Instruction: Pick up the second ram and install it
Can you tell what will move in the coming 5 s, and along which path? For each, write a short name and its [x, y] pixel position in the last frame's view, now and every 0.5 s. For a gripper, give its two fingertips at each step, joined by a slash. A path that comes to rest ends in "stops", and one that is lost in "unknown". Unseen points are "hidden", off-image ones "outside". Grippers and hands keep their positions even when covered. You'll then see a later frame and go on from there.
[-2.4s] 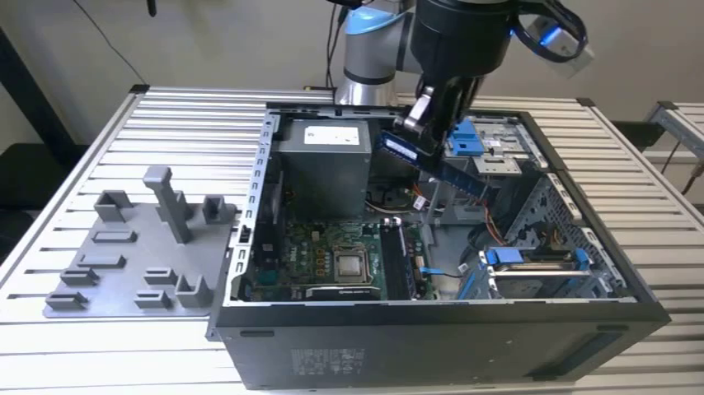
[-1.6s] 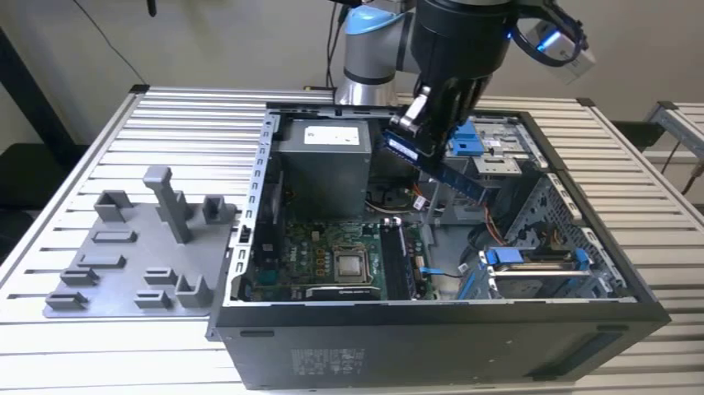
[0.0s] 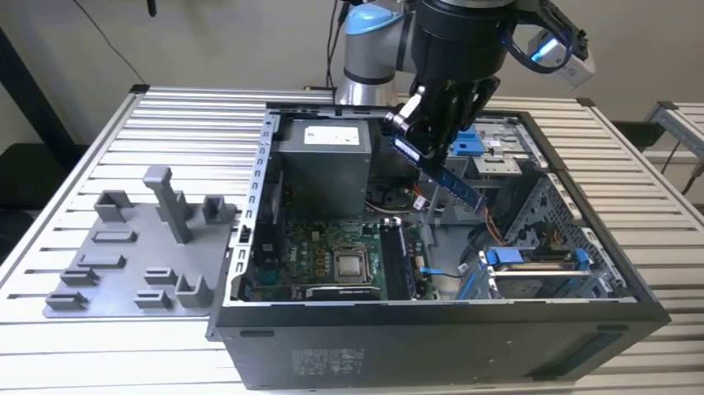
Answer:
RAM stick: [436, 172] [436, 174] [436, 176] [436, 177] [436, 179] [435, 181] [435, 182] stops

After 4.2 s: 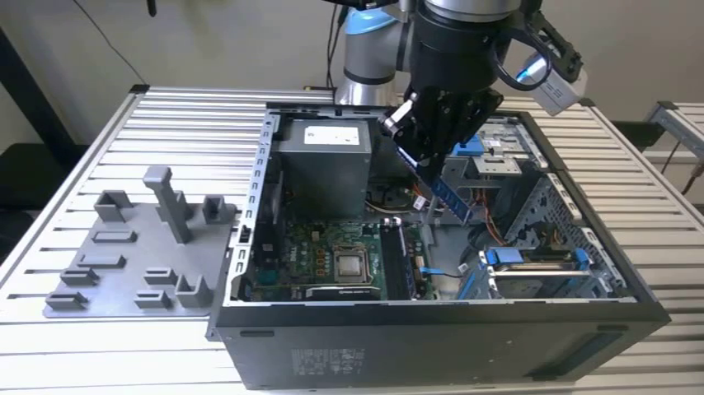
RAM stick: [433, 183] [433, 185] [433, 187] [433, 190] [432, 192] [432, 194] [432, 195] [431, 197] [430, 201] [429, 205] [428, 207]
gripper: [429, 174]/[426, 175] [429, 175]/[426, 176] [429, 176]/[426, 178] [429, 179]/[426, 180] [429, 180]/[426, 181] [429, 182]/[426, 183] [429, 183]/[425, 184] [428, 185]/[425, 186] [428, 188]/[425, 189] stops

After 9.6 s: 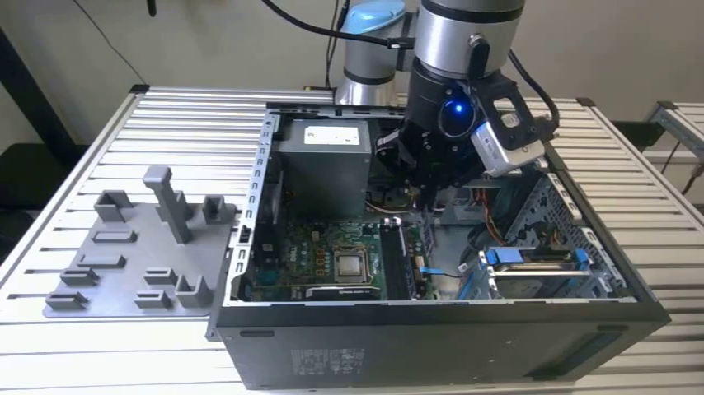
RAM stick: [427, 221] [427, 220] [428, 220] [429, 220] [429, 220] [428, 221] [428, 223] [426, 229] [423, 235] [418, 240] [413, 246]
gripper: [426, 205]/[422, 205] [425, 200]/[421, 200] [428, 199]/[425, 199] [430, 200]/[426, 200] [429, 201]/[426, 201] [429, 201]/[426, 201] [428, 205]/[425, 205] [427, 210]/[423, 210] [425, 215]/[422, 215] [421, 219]/[418, 219] [415, 224]/[411, 224]

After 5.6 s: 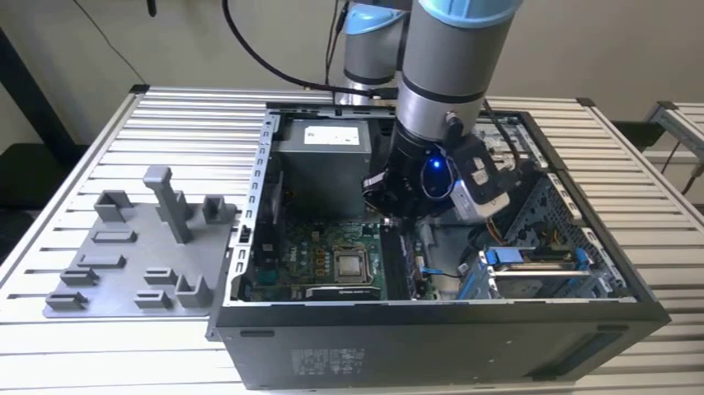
RAM stick: [407, 252] [405, 257] [404, 260] [401, 263] [398, 265] [396, 266] stops
gripper: [408, 229]/[404, 229] [406, 233]/[403, 233] [404, 237]/[401, 237] [401, 242]/[398, 242] [400, 244]/[397, 244] [398, 246]/[395, 246] [397, 247]/[394, 247] stops

